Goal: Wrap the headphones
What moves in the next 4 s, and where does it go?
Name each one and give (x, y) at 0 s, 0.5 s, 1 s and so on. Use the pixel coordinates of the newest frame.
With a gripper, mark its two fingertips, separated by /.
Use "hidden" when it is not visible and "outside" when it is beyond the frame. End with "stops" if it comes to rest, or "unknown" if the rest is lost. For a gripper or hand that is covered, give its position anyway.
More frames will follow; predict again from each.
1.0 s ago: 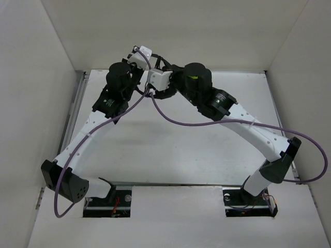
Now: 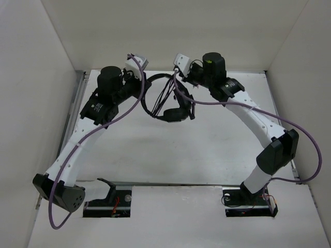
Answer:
black headphones with cable: (168, 98) (167, 94) (166, 88) (164, 91) (166, 108) (170, 116) (171, 115) stops
robot's left gripper: (149, 82)/(151, 83) (150, 83)/(152, 84) (147, 79)/(149, 79) (145, 83)/(146, 83) (146, 105)/(147, 105) (154, 110)/(156, 110) (155, 107)/(157, 107) (150, 105)/(158, 107) (140, 74)/(159, 81)
robot's right gripper: (183, 72)/(184, 70) (178, 99)/(179, 96) (181, 106)/(181, 103) (186, 101)/(187, 98) (202, 92)/(205, 87) (199, 98)/(203, 93) (200, 99)/(203, 93) (202, 98)/(207, 92) (226, 93)/(233, 89)

